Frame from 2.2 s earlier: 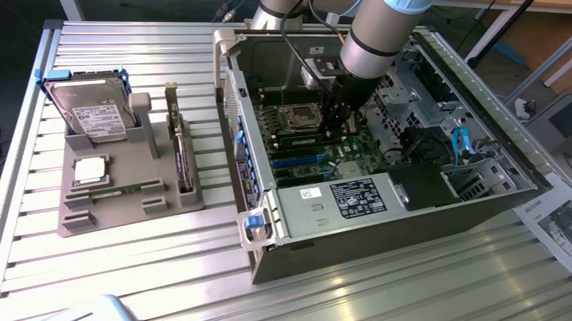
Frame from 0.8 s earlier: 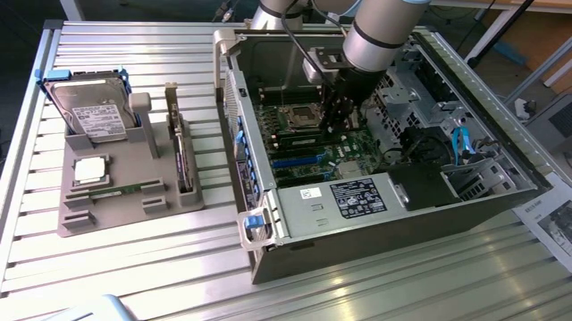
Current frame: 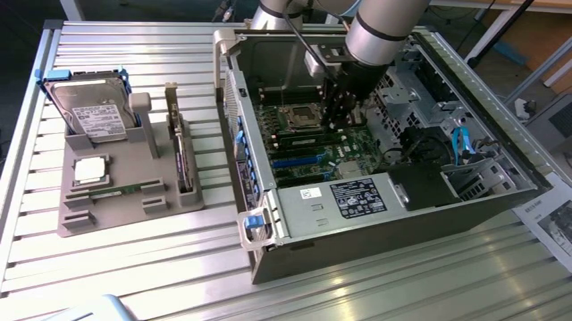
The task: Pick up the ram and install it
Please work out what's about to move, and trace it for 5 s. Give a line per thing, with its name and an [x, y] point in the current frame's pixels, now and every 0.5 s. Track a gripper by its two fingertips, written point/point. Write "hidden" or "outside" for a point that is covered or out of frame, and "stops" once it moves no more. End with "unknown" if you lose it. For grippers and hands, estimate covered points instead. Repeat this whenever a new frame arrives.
black robot gripper: [328, 134]/[325, 123] [330, 130]/[327, 119] [332, 126]/[329, 115] [333, 122]/[331, 111] [336, 117]/[333, 107] [339, 112]/[335, 102] [341, 108]/[337, 98] stops

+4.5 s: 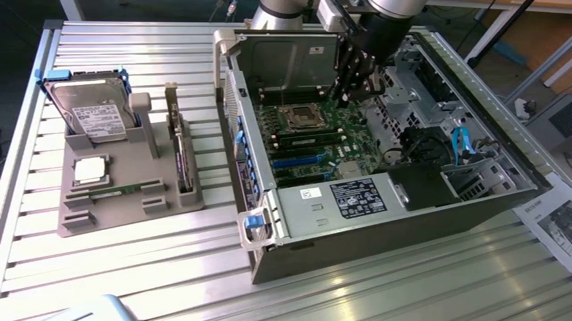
black robot gripper: [341, 107]/[338, 97] [341, 106]/[338, 99] [341, 104]/[339, 100] [341, 104]/[339, 100] [343, 104]/[341, 100] [346, 104]/[344, 100] [354, 104]/[353, 99] [363, 103]/[361, 98] [367, 102]/[366, 98] [371, 102]/[369, 98] [374, 102]/[372, 97]

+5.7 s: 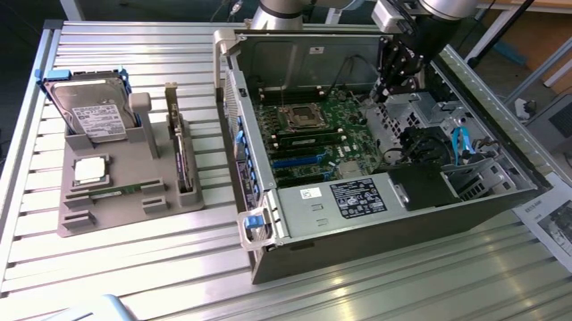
black robot gripper: [379, 102]/[377, 97] [373, 103]/[371, 99] [367, 104]/[365, 100] [361, 106]/[359, 101] [357, 109]/[355, 104] [354, 114]/[352, 109] [352, 118]/[350, 114] [350, 121]/[348, 117] [349, 123]/[347, 119] [347, 126]/[346, 121] [346, 128]/[344, 123]

